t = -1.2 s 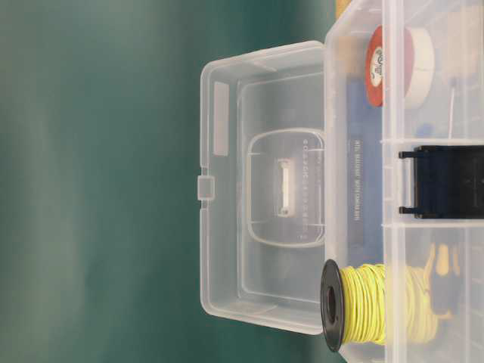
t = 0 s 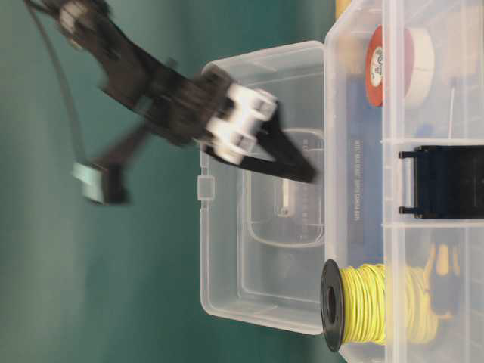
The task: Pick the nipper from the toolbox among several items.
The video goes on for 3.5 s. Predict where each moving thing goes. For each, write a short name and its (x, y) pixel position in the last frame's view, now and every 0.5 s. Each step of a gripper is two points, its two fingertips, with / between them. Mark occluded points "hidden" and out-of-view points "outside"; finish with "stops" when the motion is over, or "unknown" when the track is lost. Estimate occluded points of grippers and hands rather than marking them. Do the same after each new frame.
blue-handled long-nose pliers: (428, 185) (428, 185) (428, 185) (288, 184) (271, 133) hidden hidden hidden
black robot gripper: (315, 176)/(311, 178) (394, 182)/(389, 183) (428, 184)/(422, 184) (284, 178)/(279, 176) (262, 118)/(254, 121) outside outside outside

